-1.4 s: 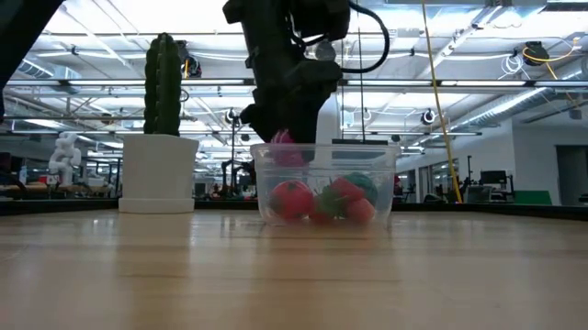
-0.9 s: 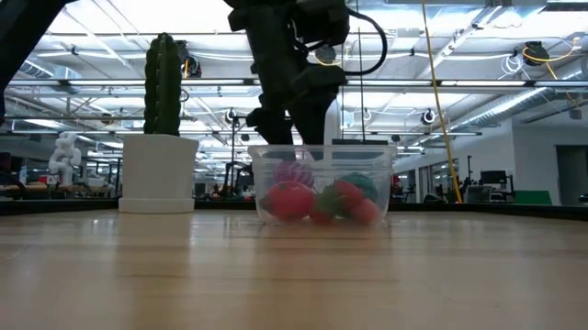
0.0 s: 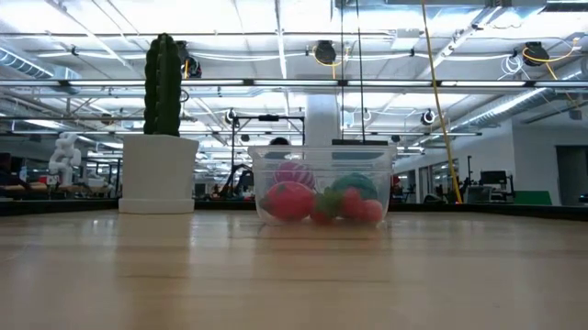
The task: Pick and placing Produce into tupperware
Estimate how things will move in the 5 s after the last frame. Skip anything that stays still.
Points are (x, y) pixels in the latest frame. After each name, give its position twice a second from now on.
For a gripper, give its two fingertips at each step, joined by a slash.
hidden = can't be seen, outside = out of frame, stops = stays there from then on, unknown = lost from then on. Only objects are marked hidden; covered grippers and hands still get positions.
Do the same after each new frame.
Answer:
robot's left gripper: outside outside (144, 1)/outside (167, 92)/(161, 67) (148, 72)/(126, 33) (147, 86)/(123, 52) (166, 101)/(148, 74) (168, 111)/(152, 85) (168, 110)/(150, 84) (167, 113)/(151, 87) (167, 122)/(161, 104)
robot's right gripper: outside outside outside outside/(462, 3) outside outside outside outside/(481, 3) outside (474, 39)/(452, 65) (449, 68)/(440, 86)

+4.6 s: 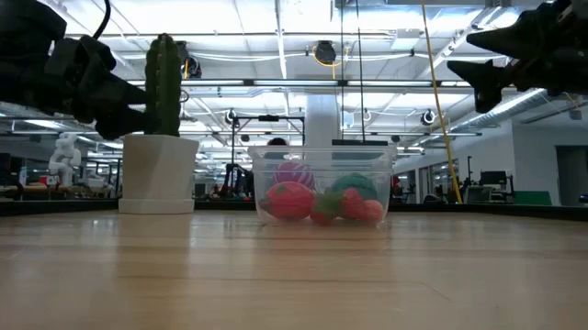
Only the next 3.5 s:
robot's left gripper: (167, 119)/(154, 96) (168, 118)/(164, 100) (168, 112)/(170, 95) (162, 131)/(168, 115) (162, 135)/(167, 110) stops
robot's right gripper: (466, 50)/(447, 74) (448, 71)/(439, 88) (443, 90)/(439, 103) stops

